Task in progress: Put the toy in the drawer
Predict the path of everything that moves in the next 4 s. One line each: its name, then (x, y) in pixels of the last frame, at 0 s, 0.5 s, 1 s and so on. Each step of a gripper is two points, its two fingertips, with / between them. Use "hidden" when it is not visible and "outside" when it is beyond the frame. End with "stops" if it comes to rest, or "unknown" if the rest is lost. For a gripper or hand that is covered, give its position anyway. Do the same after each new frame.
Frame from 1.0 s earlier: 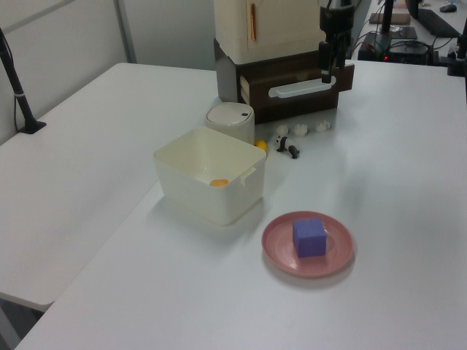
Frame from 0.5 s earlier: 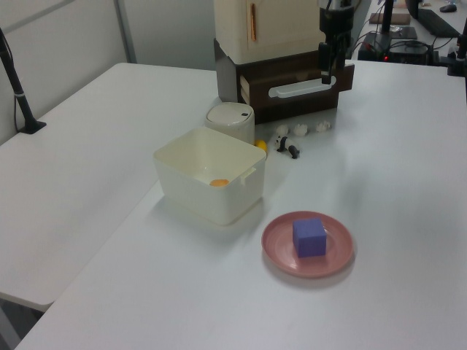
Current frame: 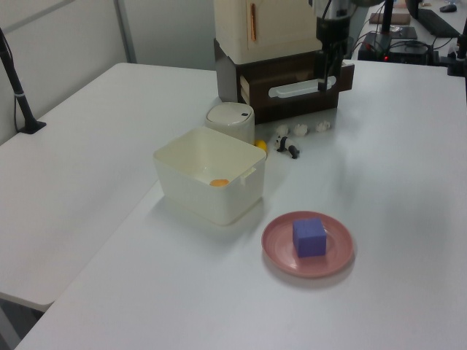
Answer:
black and white panda toy: (287, 147) (287, 147) (287, 147) (292, 142) (305, 128) (301, 55) (288, 73) (284, 76) (282, 77)
gripper: (335, 76)/(322, 90) (318, 104)/(305, 119) (306, 126)/(293, 141) (297, 142)/(289, 150) (313, 124)/(307, 131) (310, 53)/(304, 57) (307, 61)/(298, 69) (313, 62)/(298, 74) (334, 73)/(324, 87)

